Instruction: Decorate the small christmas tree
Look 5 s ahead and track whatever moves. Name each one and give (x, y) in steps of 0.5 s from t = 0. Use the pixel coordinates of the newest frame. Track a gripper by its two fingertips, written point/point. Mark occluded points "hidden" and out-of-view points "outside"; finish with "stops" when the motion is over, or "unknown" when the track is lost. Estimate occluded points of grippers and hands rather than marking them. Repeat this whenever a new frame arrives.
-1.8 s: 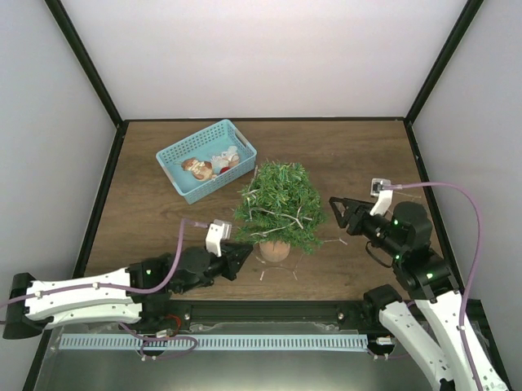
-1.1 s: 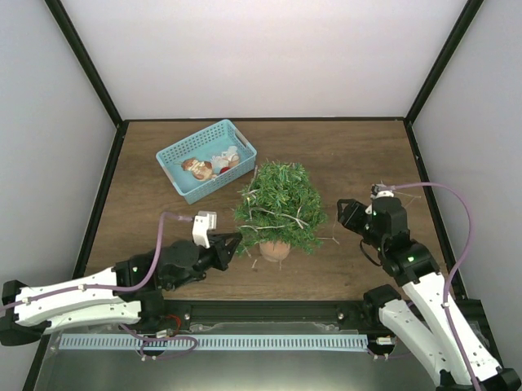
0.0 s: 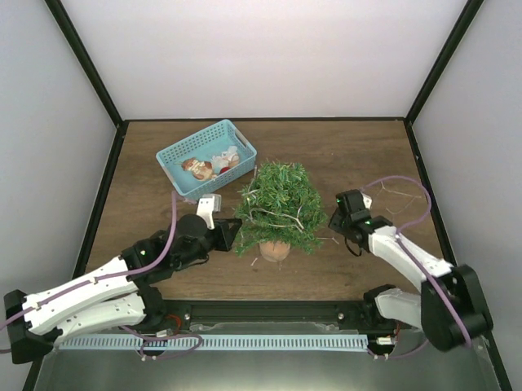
robot's left gripper: (241, 221)/(242, 221) (242, 220)/(243, 221) (243, 220)/(244, 220) (244, 221)/(245, 221) (241, 220)/(242, 220) (241, 220)/(242, 220) (241, 219)/(242, 220) (241, 219)/(242, 220) (241, 220)/(242, 220) (231, 220)/(242, 225) (243, 214)/(252, 229)
robot's right gripper: (337, 219)/(347, 224) (334, 216)/(343, 220) (330, 208)/(339, 212) (330, 208)/(336, 210) (351, 188)/(351, 188) (389, 172)/(389, 172) (380, 179)/(380, 179) (378, 193)/(378, 193) (351, 225)/(351, 225) (351, 213)/(351, 213) (355, 202)/(355, 202)

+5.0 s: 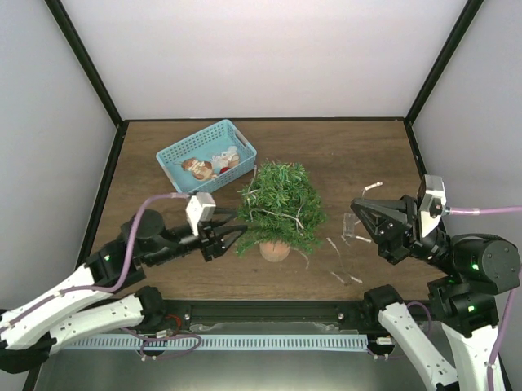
string lights with clear battery box: (307, 224) (311, 223) (313, 223) (313, 222) (312, 212) (310, 201) (307, 192) (299, 187) (300, 181) (299, 182) (299, 187)
robot's left gripper: (240, 213)/(248, 228) (300, 252)/(303, 274) (323, 269)/(328, 293) (330, 267)/(337, 288) (335, 271)/(340, 287) (299, 250)/(299, 251) (241, 190)/(242, 191) (232, 160)/(233, 161) (227, 149)/(228, 150) (224, 123)/(225, 124) (249, 126)/(251, 126)
robot's right gripper: (354, 202)/(354, 202) (363, 199)/(363, 199) (368, 200)/(368, 200) (371, 200)/(371, 200) (373, 200)/(373, 200) (379, 179)/(379, 179) (377, 135)/(377, 135) (376, 125)/(376, 125) (388, 117)/(388, 117) (359, 89)/(359, 89) (365, 118)/(365, 118)

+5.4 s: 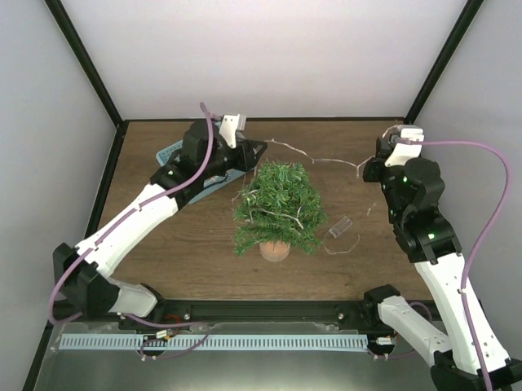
string lights with clear battery box: (300, 195) (300, 204) (303, 207) (303, 208) (297, 213) (290, 215) (291, 217) stops
robot's left gripper: (257, 142)/(266, 144) (251, 147)/(266, 150) (231, 150)/(248, 154) (221, 163)/(238, 168) (227, 175)/(243, 183) (232, 179)/(246, 192) (245, 208)/(247, 229) (267, 220)/(269, 241) (282, 229)/(286, 251) (309, 227)/(317, 249) (321, 221)/(329, 237)
robot's right gripper: (380, 140)/(380, 140) (378, 143)/(378, 143) (403, 163)/(403, 163) (415, 164)/(415, 164) (355, 189)/(355, 189) (322, 226)/(322, 226) (322, 226)/(322, 226) (319, 226)/(319, 226) (319, 223)/(319, 223) (321, 217)/(321, 217) (324, 217)/(324, 217)

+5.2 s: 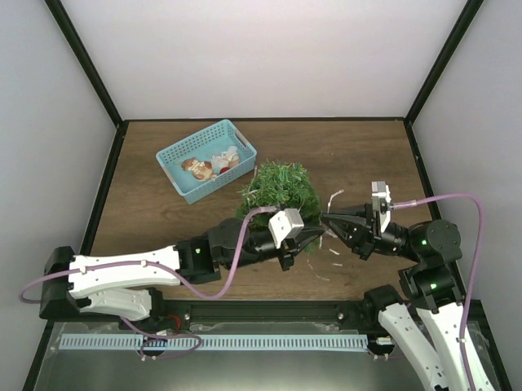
robot's left gripper: (323, 229)/(324, 230) (297, 230)/(298, 231) (294, 249)/(294, 250) (292, 255)/(292, 256) (293, 256)/(293, 257) (293, 256)/(293, 257) (288, 262)/(289, 263) (288, 264)/(288, 265) (267, 243)/(275, 255) (270, 239)/(276, 266) (313, 232)/(320, 256)
robot's right gripper: (323, 217)/(324, 213) (330, 218)/(338, 207) (330, 204)/(340, 188) (327, 235)/(334, 220) (315, 249)/(320, 232) (320, 235)/(320, 235) (351, 196)/(352, 196) (391, 176)/(392, 176) (358, 204)/(358, 204) (337, 207)/(337, 206) (335, 203)/(335, 202)

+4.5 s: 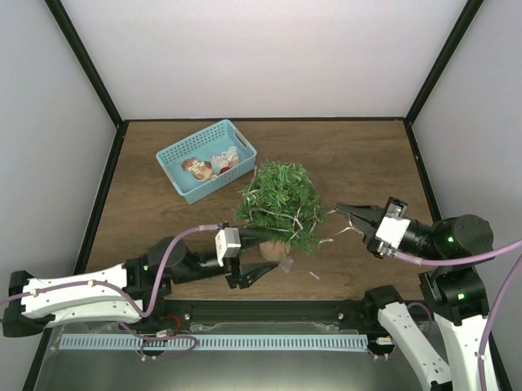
string lights with clear battery box: (287, 223) (288, 226) (287, 228) (281, 227) (275, 226) stops
robot's left gripper: (272, 238)/(278, 265) (314, 233)/(321, 257) (301, 232)/(301, 233) (255, 212)/(256, 213) (227, 216)/(227, 217) (217, 207)/(218, 207) (221, 202)/(221, 202) (224, 199)/(225, 199) (230, 204)/(230, 204) (234, 205)/(235, 205) (235, 207)/(236, 207)
robot's right gripper: (337, 207)/(337, 206) (335, 203)/(335, 202) (326, 212)/(330, 202) (324, 229)/(328, 215) (323, 229)/(327, 216) (333, 201)/(338, 195) (335, 216)/(343, 222) (335, 219)/(346, 202) (320, 247)/(323, 224) (298, 244)/(298, 218) (267, 303)/(257, 281)

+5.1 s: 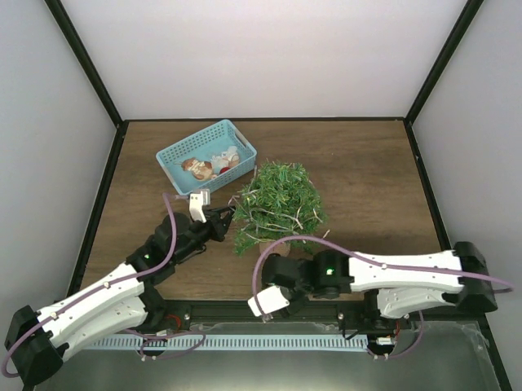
string lights with clear battery box: (276, 225) (276, 225) (276, 225) (275, 224) (274, 223) (262, 233) (255, 245) (266, 251) (266, 248) (253, 241) (245, 236)
small green christmas tree: (279, 210) (279, 210) (279, 210) (279, 210) (279, 210) (277, 223) (274, 236) stops
robot's right gripper: (276, 308)/(264, 288) (307, 309)/(294, 291) (307, 298)/(294, 280) (303, 294)/(295, 284) (272, 293)/(265, 282) (215, 281)/(209, 262) (200, 253)/(198, 231) (264, 275)/(261, 253) (351, 241)/(353, 216) (275, 253)/(274, 224) (179, 165)/(187, 142)

